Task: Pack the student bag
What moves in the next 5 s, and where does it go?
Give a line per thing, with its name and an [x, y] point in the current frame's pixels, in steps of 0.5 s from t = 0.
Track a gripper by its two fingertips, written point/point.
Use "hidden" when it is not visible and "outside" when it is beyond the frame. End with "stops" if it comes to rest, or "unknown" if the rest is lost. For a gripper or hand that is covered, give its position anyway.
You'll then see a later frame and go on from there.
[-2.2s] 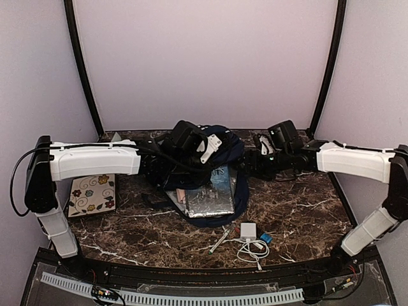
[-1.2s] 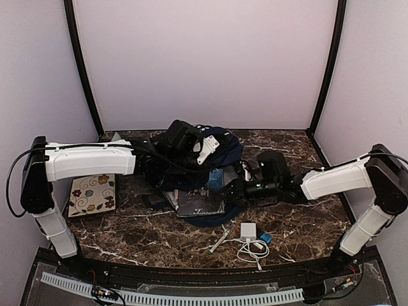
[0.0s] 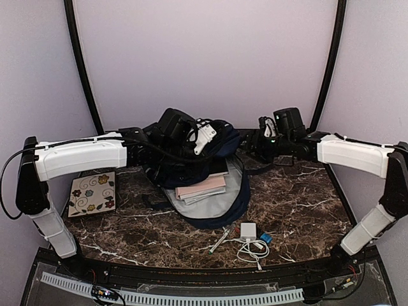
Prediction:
navy blue backpack: [199, 172] [199, 172] [200, 171] [203, 172] [204, 173] [204, 173] [204, 172] [204, 168] [204, 170] [204, 171] [210, 170]
robot's left gripper: [209, 158]/[210, 160] [211, 160]/[212, 162] [213, 163]/[214, 165] [243, 157]/[252, 172] [171, 137]/[190, 153] [141, 180]/[160, 184] [150, 193]/[162, 194] [154, 196]/[165, 196] [147, 191]/[160, 190] [143, 196]/[159, 194] [154, 199]/[166, 200]
robot's right gripper: [235, 145]/[246, 154] [236, 183]/[251, 190] [250, 182]/[250, 182] [255, 142]/[259, 144] [274, 143]/[285, 147] [267, 196]/[275, 198] [241, 206]/[244, 209] [239, 181]/[241, 183] [255, 179]/[261, 183] [257, 192]/[261, 194] [270, 170]/[272, 171]

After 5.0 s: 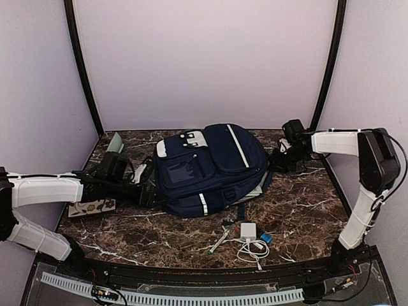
robot's left gripper: [155, 200]/[167, 201] [162, 211]/[174, 214] [182, 208]/[189, 226] [194, 203]/[195, 221] [196, 202]/[196, 202] [194, 197]/[194, 198] [194, 193]/[194, 194] [194, 193]/[194, 194] [194, 193]/[194, 193] [191, 190]/[191, 191] [182, 188]/[182, 188]
robot's right gripper: [269, 168]/[273, 169] [266, 184]/[273, 185] [233, 207]/[239, 205] [232, 210]/[238, 208] [230, 207]/[236, 205] [228, 201]/[234, 198] [233, 200]/[237, 197] [224, 199]/[229, 196] [223, 197]/[223, 197] [243, 195]/[243, 195] [270, 187]/[271, 187]

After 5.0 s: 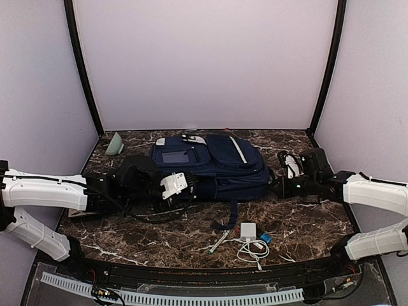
navy blue backpack: [208, 168] [205, 177] [205, 179] [205, 179] [204, 178] [201, 178] [200, 182] [200, 184] [205, 182] [201, 174] [200, 173]
white pen with green tip: [220, 240] [220, 240] [220, 240] [220, 240] [220, 240] [220, 240] [220, 240] [220, 240] [217, 244] [191, 248] [191, 249]
robot's left gripper: [182, 188]/[182, 188] [185, 177]/[190, 197] [242, 193]/[243, 207] [238, 197]/[238, 206] [234, 200]/[234, 201] [209, 208]/[209, 209] [196, 210]/[196, 225] [152, 187]/[156, 189] [152, 192]/[157, 193] [169, 126]/[181, 128] [183, 132]/[192, 143]
robot's right gripper: [271, 186]/[271, 186] [265, 195]/[266, 195] [264, 196]/[265, 196] [264, 197]/[265, 197] [273, 189]/[273, 188] [273, 177]/[273, 177] [266, 179]/[266, 179] [264, 183]/[264, 183] [258, 188]/[258, 188] [233, 204]/[233, 204] [231, 202]/[232, 202]

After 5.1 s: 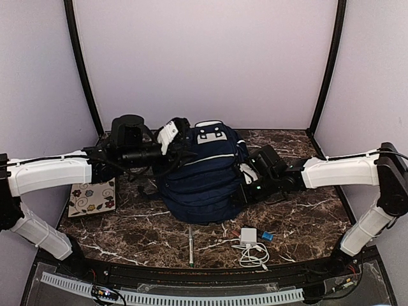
navy blue backpack: [200, 173] [200, 173] [200, 173] [202, 174] [203, 176] [201, 179] [199, 184] stops
robot's left gripper: [192, 147]/[197, 157] [212, 194]/[212, 210] [215, 192]/[215, 194] [210, 191]/[210, 192] [188, 203]/[188, 204] [185, 206]/[185, 207] [201, 185]/[200, 216] [189, 158]/[198, 178] [181, 170]/[184, 194] [191, 175]/[191, 200] [192, 182]/[190, 206]
robot's right gripper: [232, 202]/[232, 202] [230, 202]/[230, 201] [233, 200]/[234, 200] [251, 187]/[251, 187] [255, 171]/[255, 171] [250, 177]/[252, 177] [258, 163]/[265, 164] [238, 168]/[244, 168] [237, 177]/[242, 176] [238, 172]/[243, 169] [239, 174]/[244, 171]

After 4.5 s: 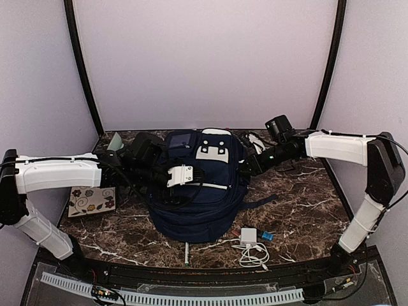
navy blue backpack: [198, 184] [198, 184] [198, 184] [197, 184] [197, 185] [197, 185] [197, 185] [197, 185] [197, 185] [204, 181] [208, 178]
white pen with green tip: [187, 249] [187, 249] [187, 249] [187, 249] [186, 249] [186, 249] [186, 249] [186, 249] [186, 249] [215, 238] [241, 229]
robot's left gripper: [192, 175]/[191, 200] [192, 181]/[189, 205] [191, 182]/[191, 195] [190, 183]/[190, 194] [191, 182]/[190, 193] [191, 182]/[191, 192] [191, 182]/[191, 192] [195, 168]/[196, 188] [154, 128]/[167, 131] [159, 164]/[169, 165] [172, 174]/[176, 184]
robot's right gripper: [238, 172]/[244, 169] [239, 174]/[244, 171] [234, 188]/[237, 177] [230, 187]/[230, 179] [229, 189]/[229, 183] [235, 189]/[236, 182] [231, 191]/[234, 184] [232, 188]/[233, 187] [233, 186]/[234, 186] [243, 167]/[244, 167] [238, 142]/[239, 142]

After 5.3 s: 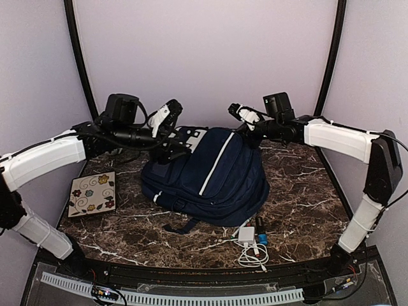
navy blue backpack: [207, 178] [205, 178] [204, 178] [203, 179] [200, 179] [187, 174] [184, 176] [182, 179] [179, 182] [173, 185] [172, 185]
robot's left gripper: [183, 138]/[190, 152] [202, 109]/[205, 126] [215, 129]/[215, 139] [212, 132]/[212, 133] [208, 129]/[208, 130] [191, 123]/[191, 123] [178, 118]/[179, 118] [159, 115]/[175, 116] [186, 110]/[207, 116] [189, 134]/[208, 143] [183, 134]/[201, 145]
robot's right gripper: [235, 133]/[235, 133] [228, 131]/[229, 130] [227, 132]/[227, 131] [242, 140]/[242, 139] [242, 168]/[242, 167] [222, 194]/[222, 193] [230, 165]/[230, 165] [228, 157]/[229, 156] [209, 159]/[210, 159] [199, 165]/[199, 164] [199, 167]/[200, 166]

